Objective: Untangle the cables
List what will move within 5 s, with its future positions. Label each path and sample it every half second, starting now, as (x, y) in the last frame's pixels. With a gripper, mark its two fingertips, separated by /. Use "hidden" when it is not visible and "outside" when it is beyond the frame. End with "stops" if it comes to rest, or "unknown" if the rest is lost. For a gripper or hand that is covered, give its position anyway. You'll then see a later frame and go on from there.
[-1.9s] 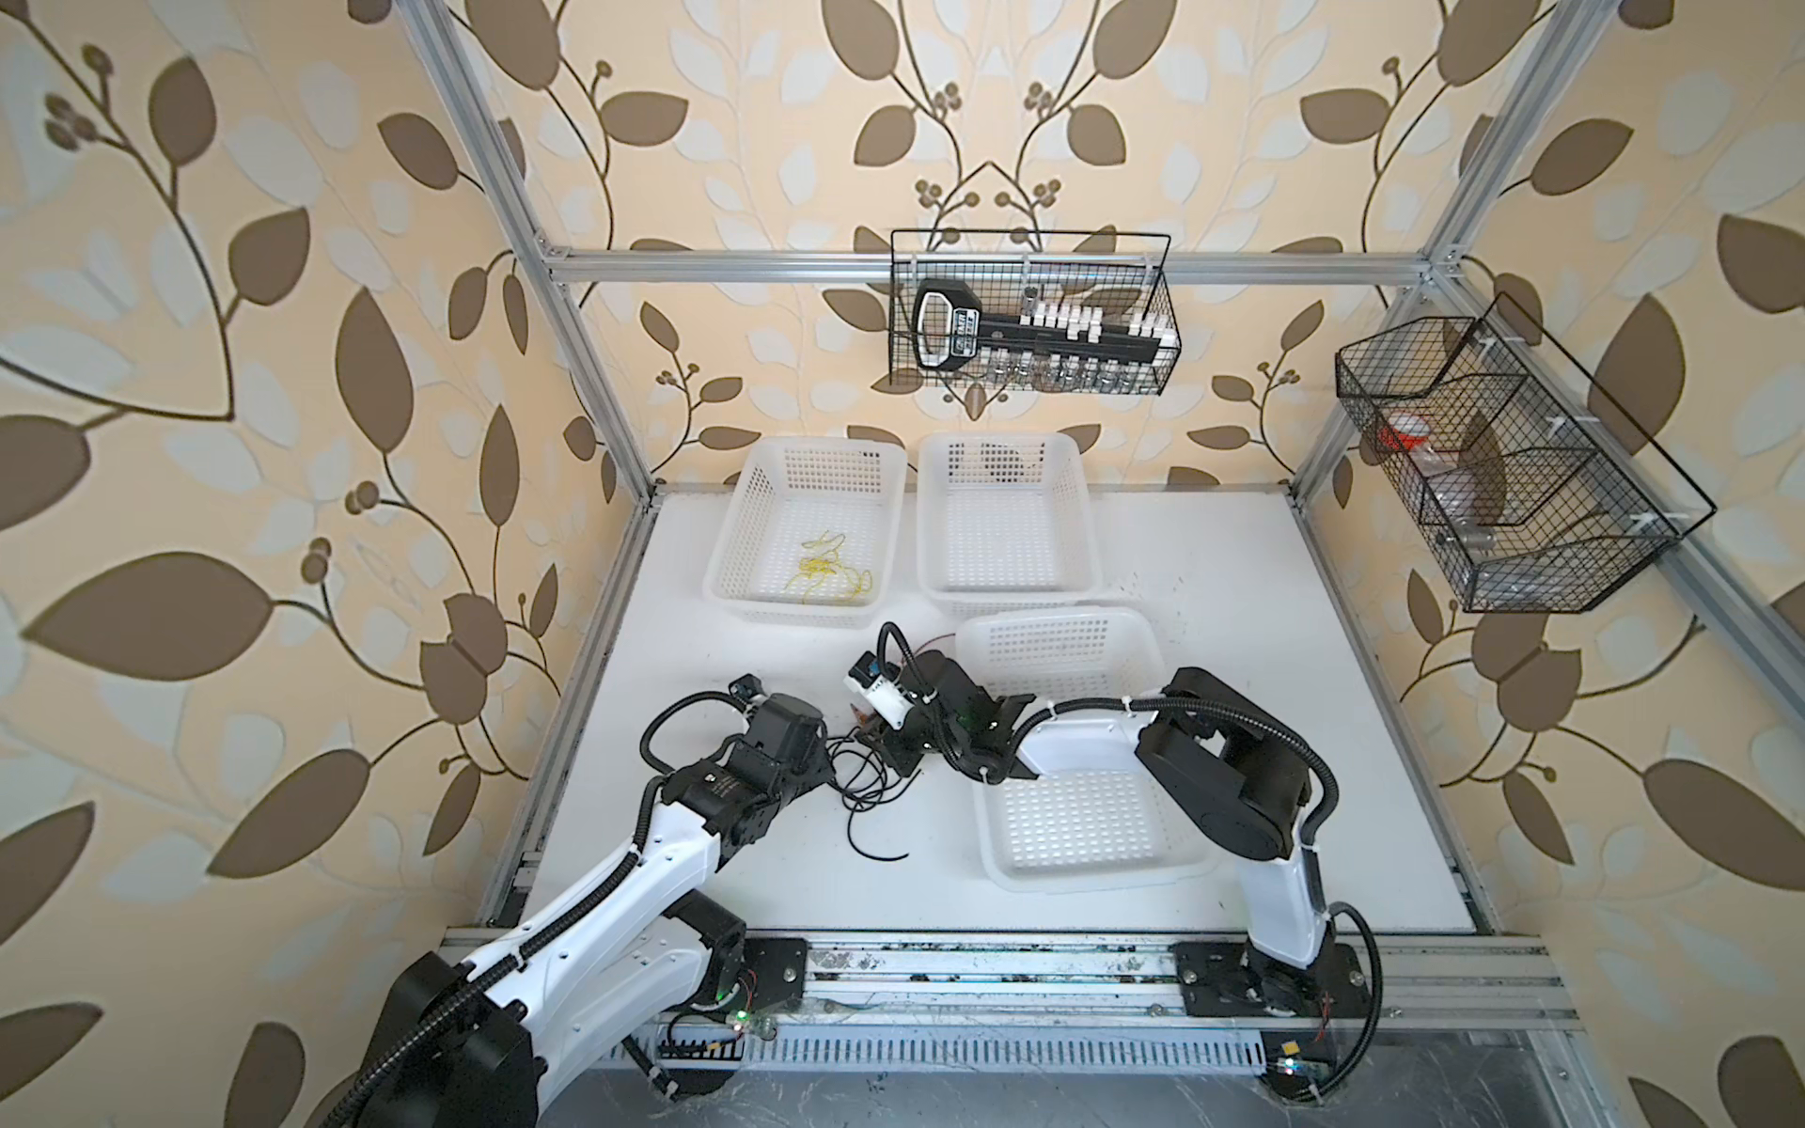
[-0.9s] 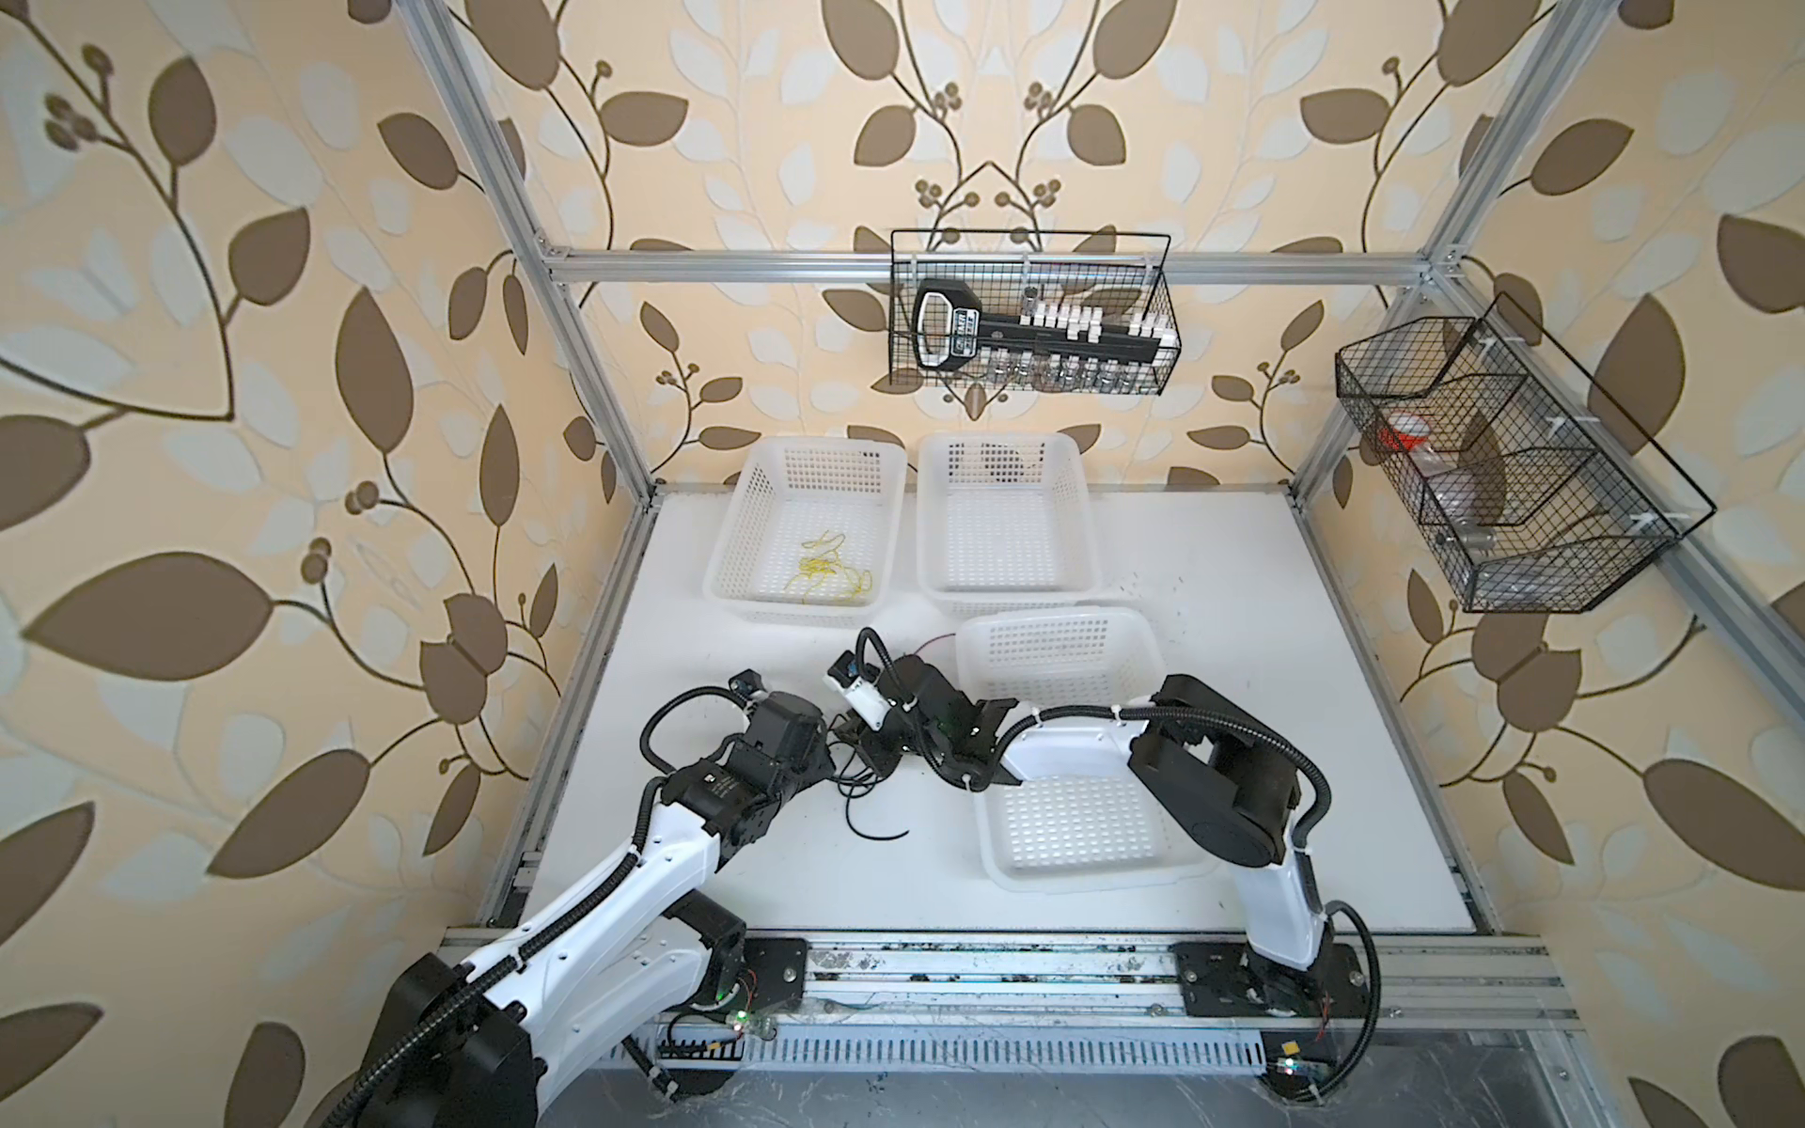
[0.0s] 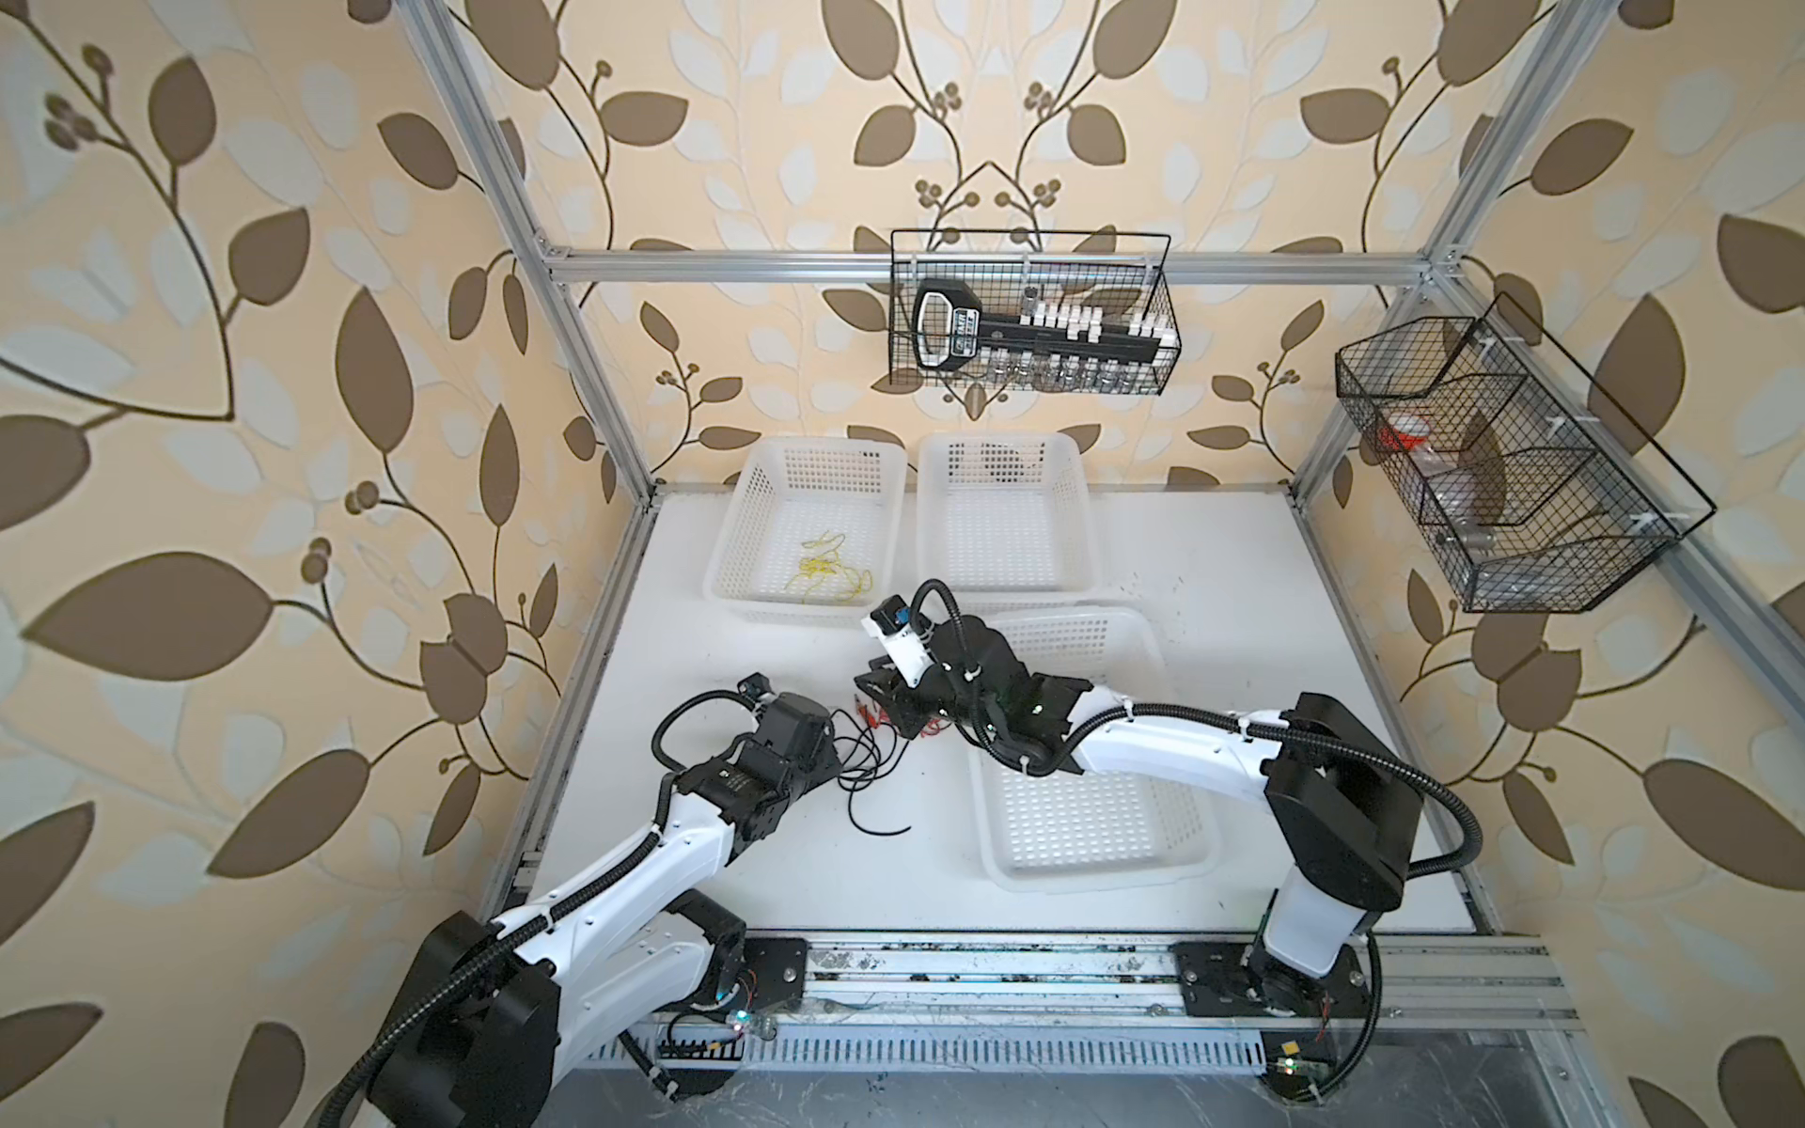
black cable: (866, 753) (863, 747) (866, 744) (866, 744) (866, 742) (860, 730) (860, 711) (870, 686) (881, 663) (898, 661) (914, 647)
black cable: (869, 770) (866, 764) (866, 761) (866, 761) (866, 761) (857, 747) (854, 728) (871, 707) (887, 688) (904, 690) (922, 673)
left gripper: (835, 747)/(843, 761) (832, 744)/(840, 759) (835, 736)/(843, 753) (840, 742)/(846, 756) (843, 744)/(846, 753) (832, 728)/(835, 736) (838, 702)/(840, 711) (845, 666)/(848, 674) (853, 631)/(856, 639) (872, 619)/(875, 628) (887, 618)/(890, 627)
right gripper: (852, 680)/(869, 702) (854, 682)/(871, 705) (857, 682)/(871, 702) (857, 682)/(871, 702) (857, 682)/(871, 702) (857, 682)/(871, 702) (860, 680)/(869, 702) (860, 678)/(867, 702) (862, 677)/(867, 702) (881, 673)/(886, 692) (897, 653)/(903, 666)

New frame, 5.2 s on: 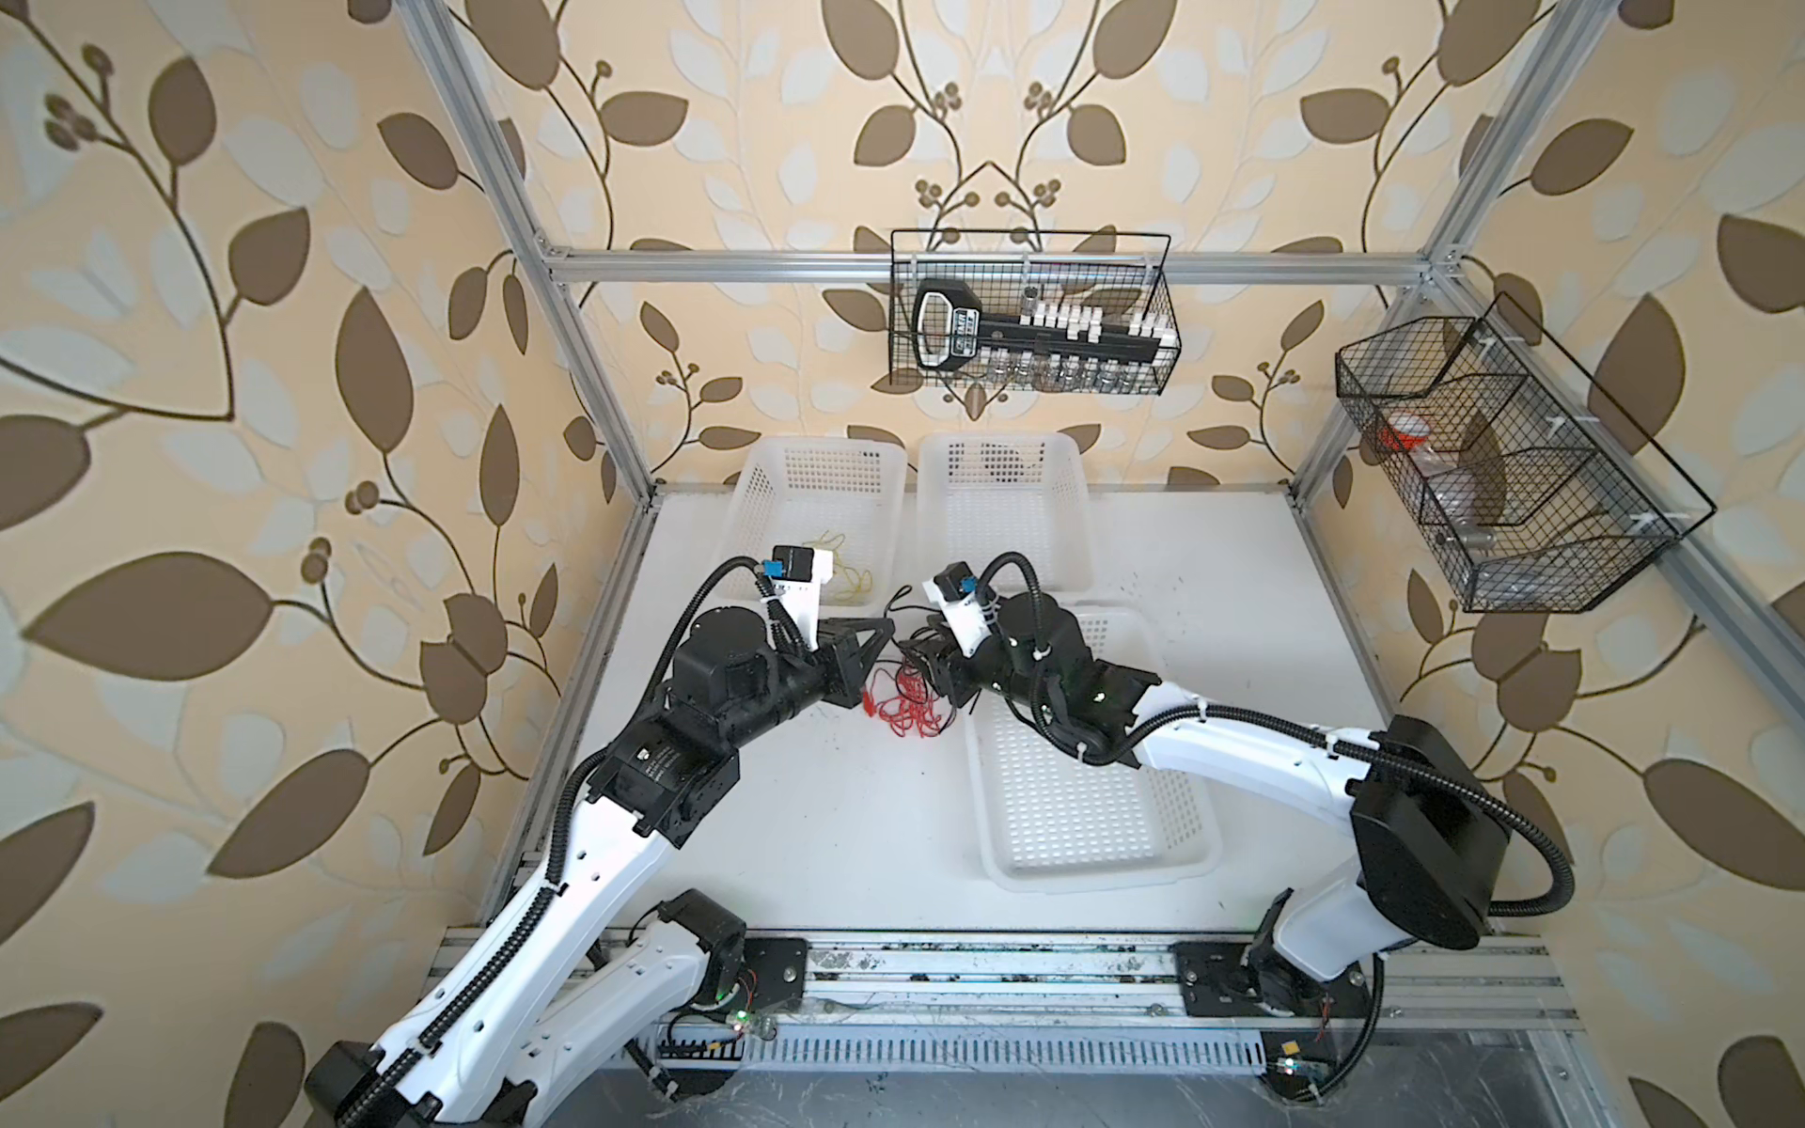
black cable: (919, 640) (900, 653) (871, 665) (831, 658) (807, 649) (834, 656) (852, 658) (884, 628) (928, 596) (937, 595) (949, 588)
black cable: (928, 663) (920, 682) (903, 702) (845, 697) (806, 687) (823, 699) (836, 713) (853, 708) (872, 697) stops
left gripper: (891, 620)/(894, 629) (842, 624)/(845, 633) (796, 627)/(798, 635) (779, 614)/(782, 622) (790, 608)/(792, 617) (832, 602)/(835, 610) (861, 600)/(864, 609) (864, 613)/(876, 624) (871, 642)/(889, 664) (885, 673)/(894, 709) (891, 676)/(895, 700)
right gripper: (902, 643)/(908, 654) (882, 633)/(880, 653) (871, 618)/(858, 650) (890, 622)/(867, 658) (936, 634)/(910, 662) (909, 627)/(884, 657) (887, 624)/(872, 647) (907, 599)/(907, 609) (943, 566)/(943, 574) (947, 567)/(947, 575) (955, 558)/(955, 567)

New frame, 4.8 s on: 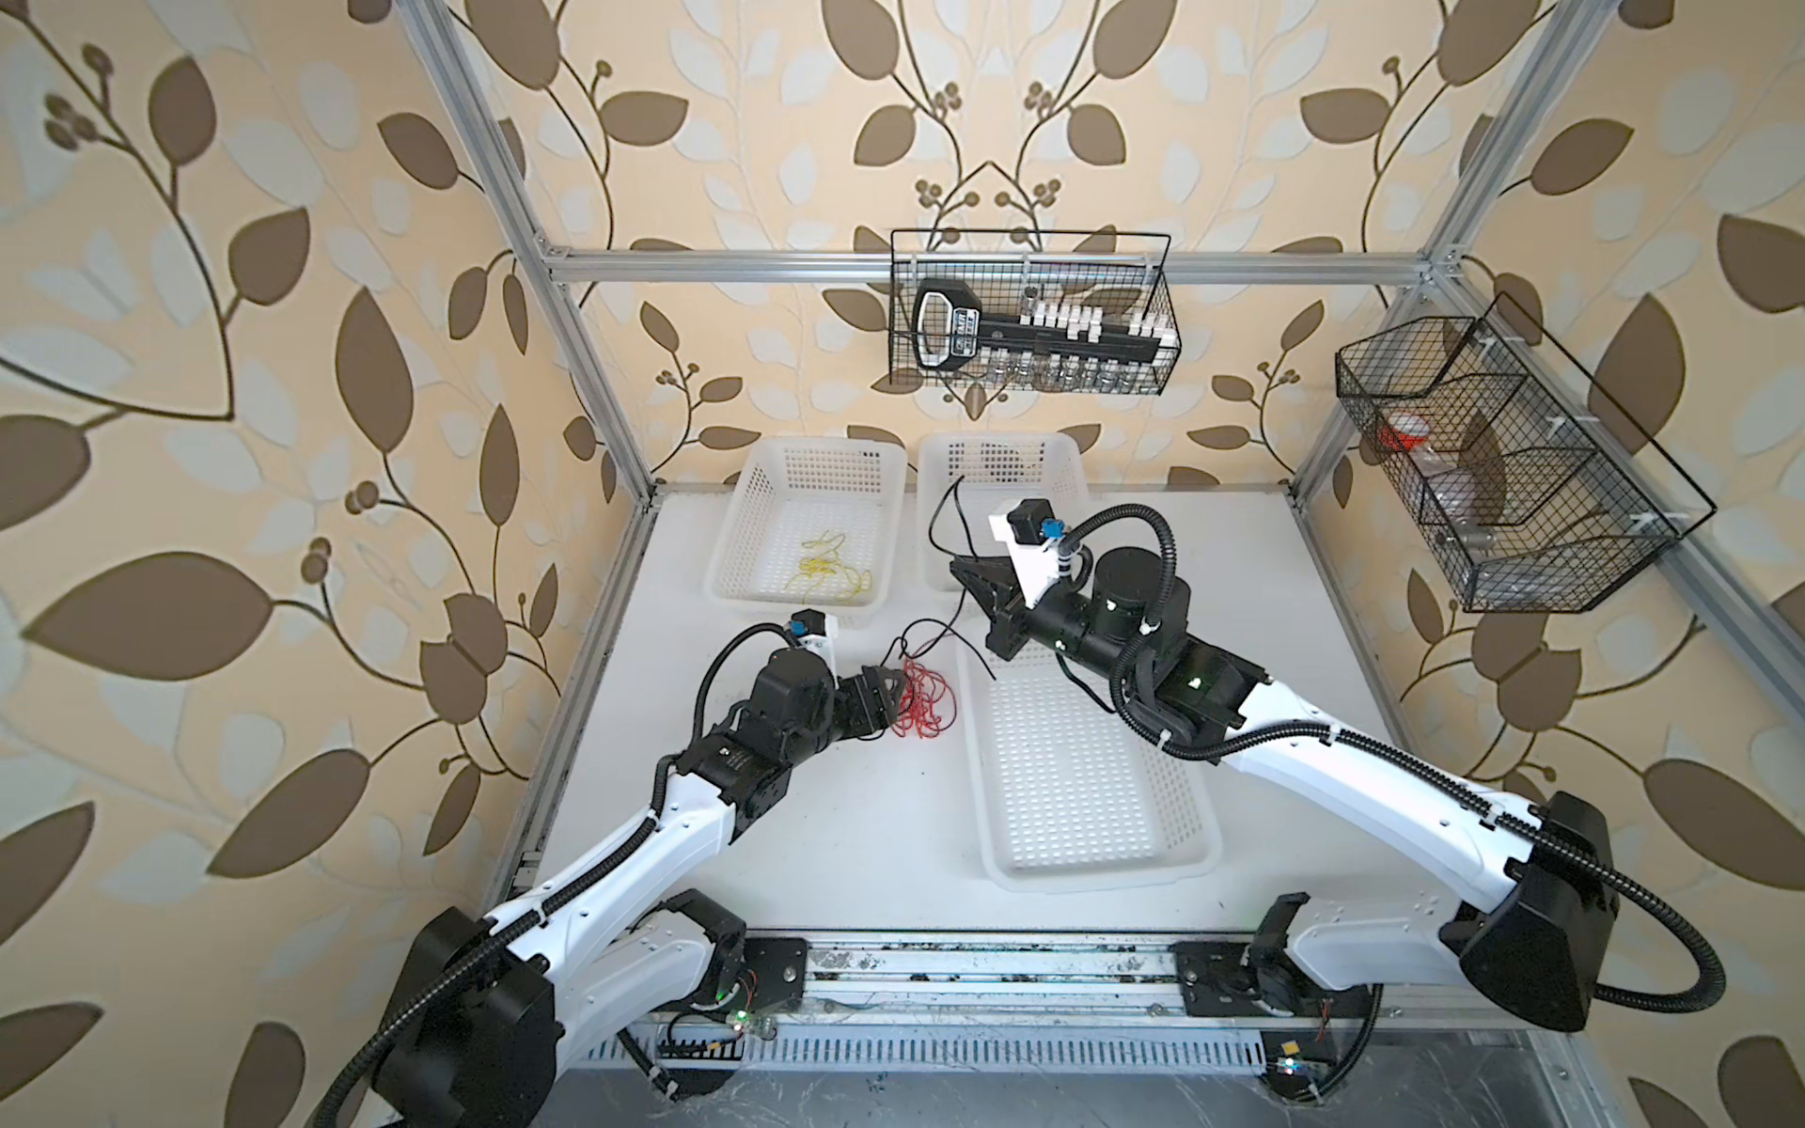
black cable: (945, 589) (962, 587) (1010, 600) (1066, 637) (1068, 676) (1053, 709) (1049, 726) stops
black cable: (874, 702) (879, 716) (891, 736) stops
left gripper: (894, 671)/(900, 705) (883, 680)/(886, 695) (871, 680)/(874, 694) (864, 680)/(866, 695) (858, 682)/(861, 702) (851, 688)/(856, 714) (849, 699)/(854, 730) (856, 709)/(861, 740) stops
right gripper: (951, 561)/(951, 570) (972, 559)/(972, 567) (1025, 579)/(1027, 587) (1077, 620)/(1080, 628) (1078, 657)/(1076, 668) (1071, 677)/(1059, 694) (1054, 681)/(1033, 694) (1033, 680)/(1011, 689) stops

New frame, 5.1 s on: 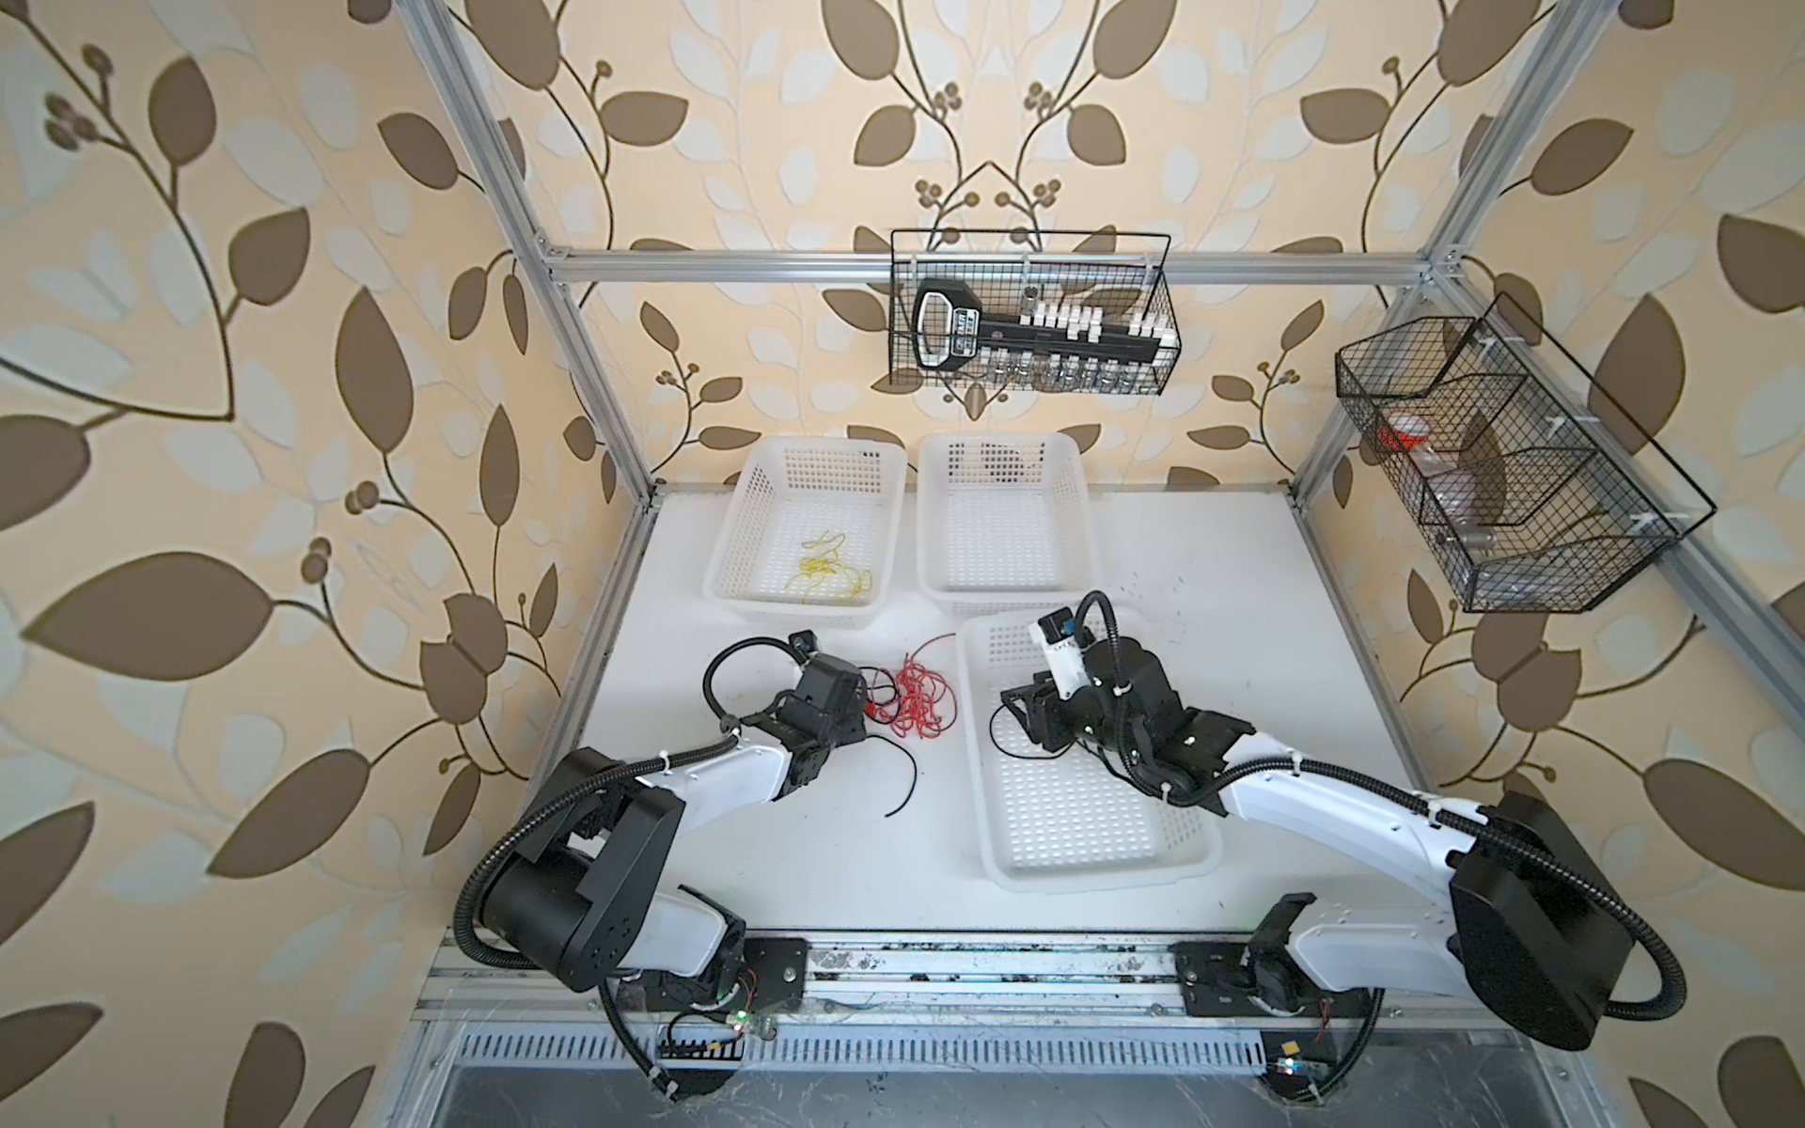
black cable: (877, 736) (877, 736) (864, 714) (855, 694) (878, 697) (892, 702) (913, 684) (961, 639) (1010, 613) (1061, 640) (1070, 685)
left gripper: (860, 719)/(863, 733) (863, 719)/(866, 733) (848, 706)/(851, 719) (830, 687)/(834, 700) (846, 677)/(850, 691) (861, 673)/(864, 687) (866, 667)/(873, 680) (868, 658)/(885, 669) (868, 653)/(893, 662) (866, 660)/(888, 669) (863, 662)/(884, 680)
right gripper: (1021, 685)/(998, 694) (1018, 685)/(996, 694) (1011, 684)/(988, 695) (995, 676)/(971, 695) (960, 651)/(933, 682) (919, 641)/(901, 666) (928, 639)/(923, 649) (983, 607)/(983, 616) (1034, 589)/(1037, 597) (1072, 611)/(1074, 619) (1069, 675)/(1072, 686)

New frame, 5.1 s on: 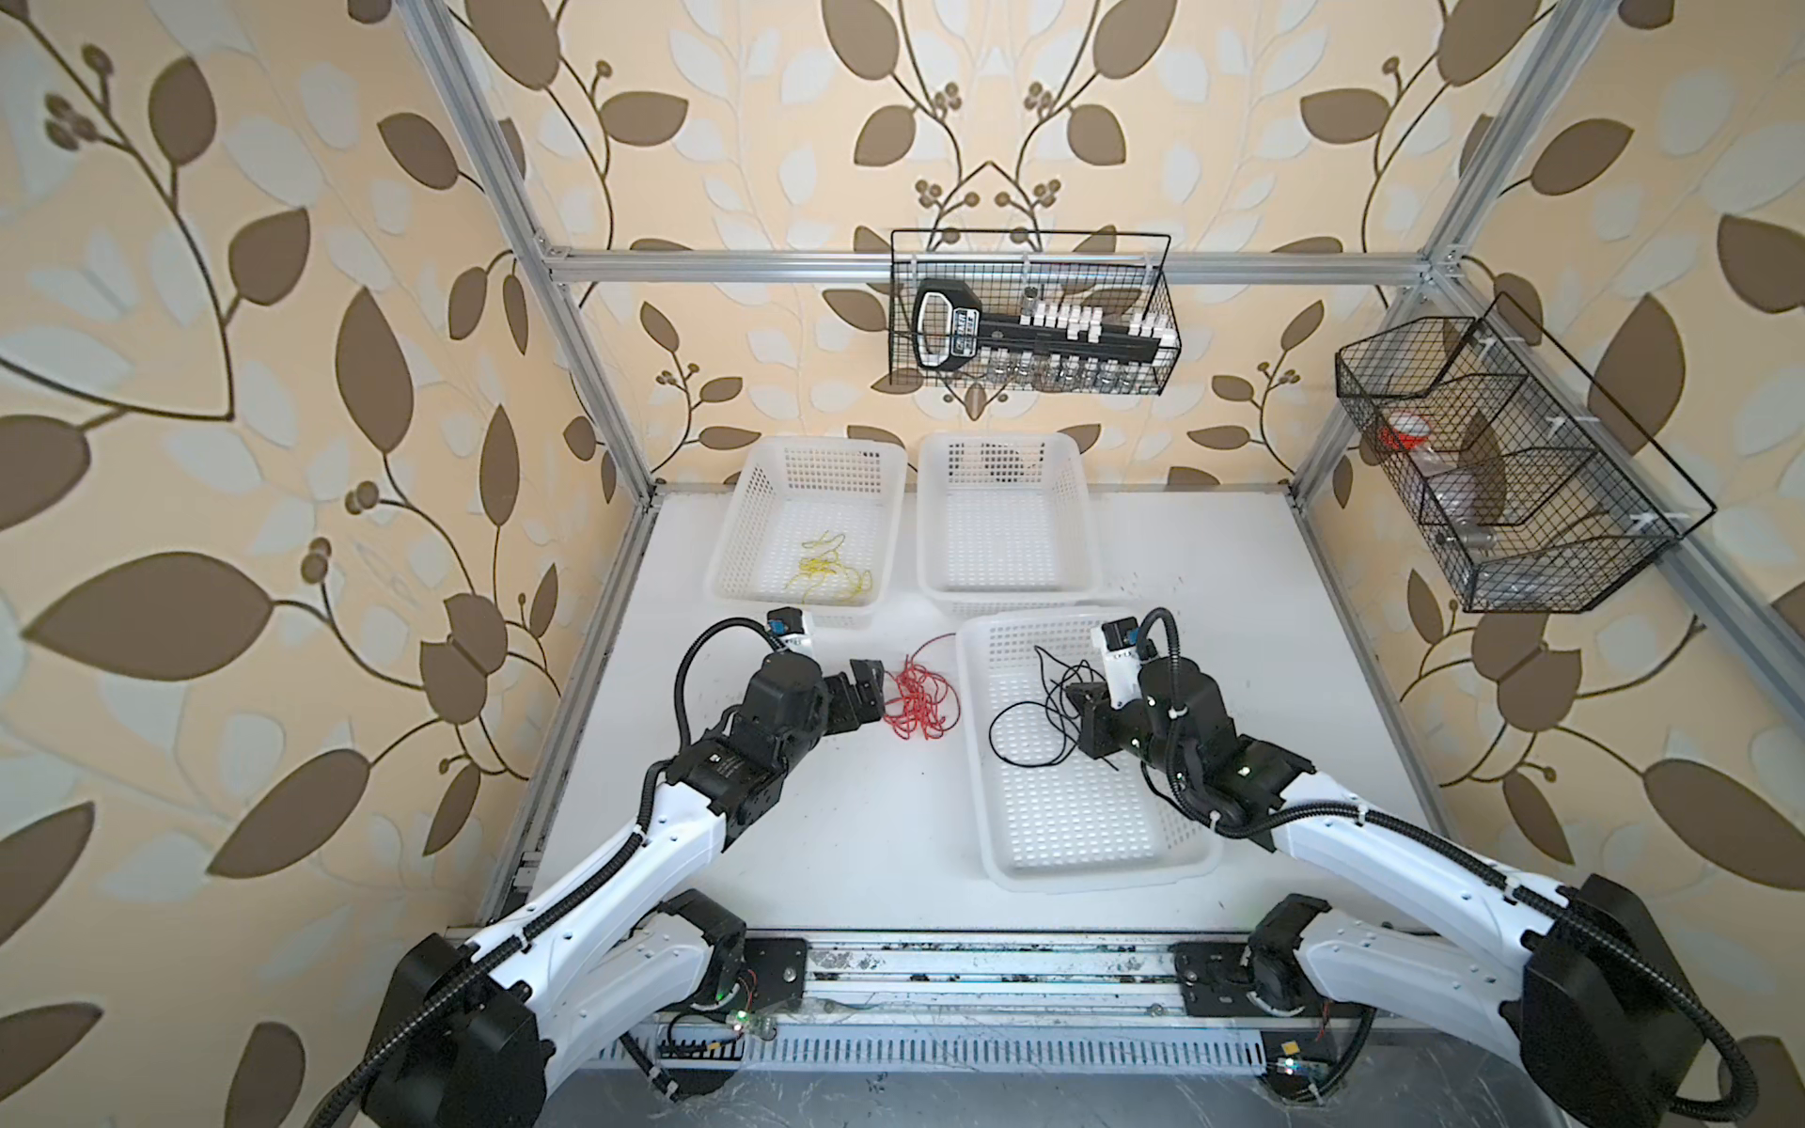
red cable: (917, 697) (917, 697) (917, 697) (915, 687) (901, 677) (878, 671) stops
left gripper: (863, 663)/(883, 682) (863, 672)/(880, 704) (870, 676)/(884, 708) (878, 685)/(887, 706) (874, 686)/(879, 700) (857, 677)/(862, 690) (857, 677)/(860, 688) (852, 680)/(856, 694) (831, 694)/(839, 717) (816, 708)/(825, 730) (812, 710)/(817, 725)
right gripper: (1069, 688)/(1072, 699) (1074, 683)/(1058, 695) (1070, 667)/(1039, 682) (1046, 666)/(1014, 683) (1021, 668)/(990, 686) (991, 664)/(961, 684) (939, 654)/(914, 675) (915, 660)/(903, 676) (919, 660)/(915, 671) (949, 653)/(949, 661) (1010, 622)/(1010, 631)

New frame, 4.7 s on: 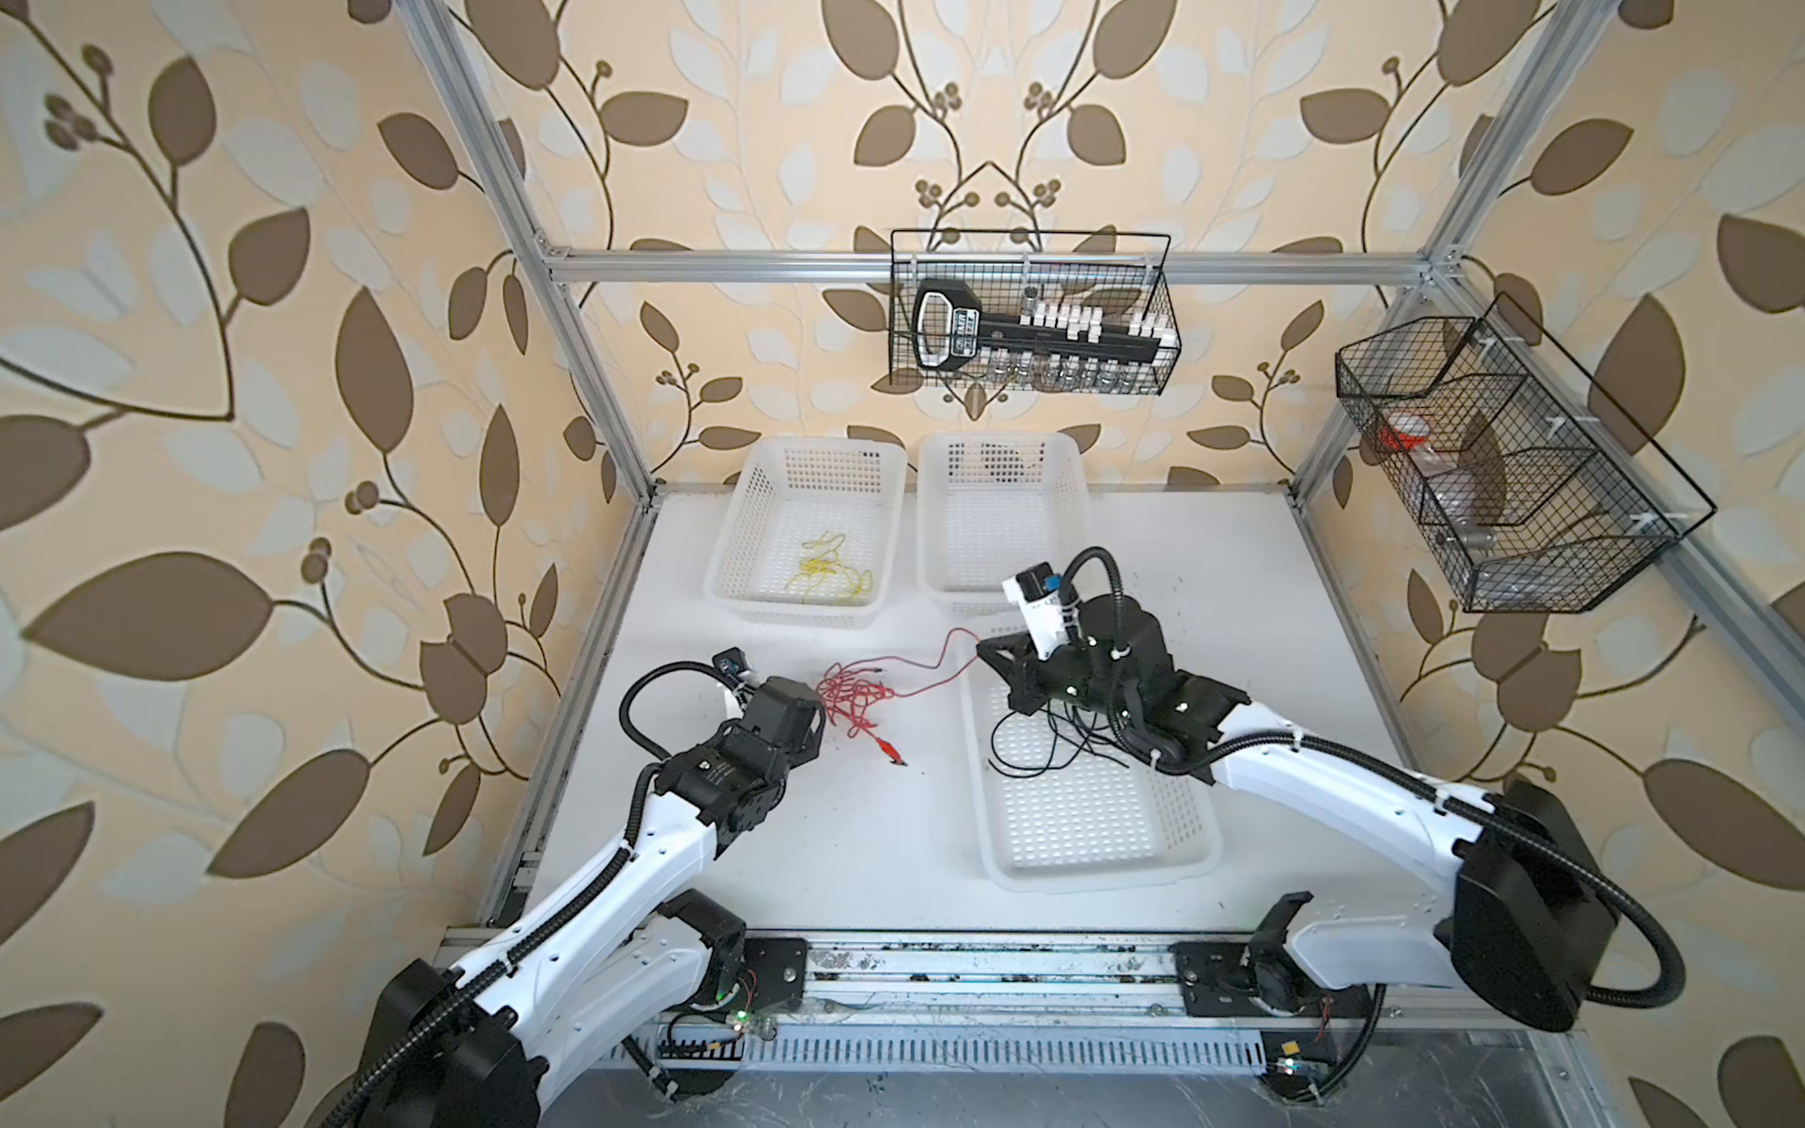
right gripper: (976, 646)/(976, 654) (1032, 606)/(1032, 615) (1041, 609)/(1041, 618) (988, 632)/(988, 640) (954, 639)/(954, 647) (950, 622)/(950, 630) (946, 620)/(946, 628) (974, 633)/(974, 641) (1018, 644)/(1018, 652) (1047, 635)/(1047, 644) (991, 640)/(991, 648)

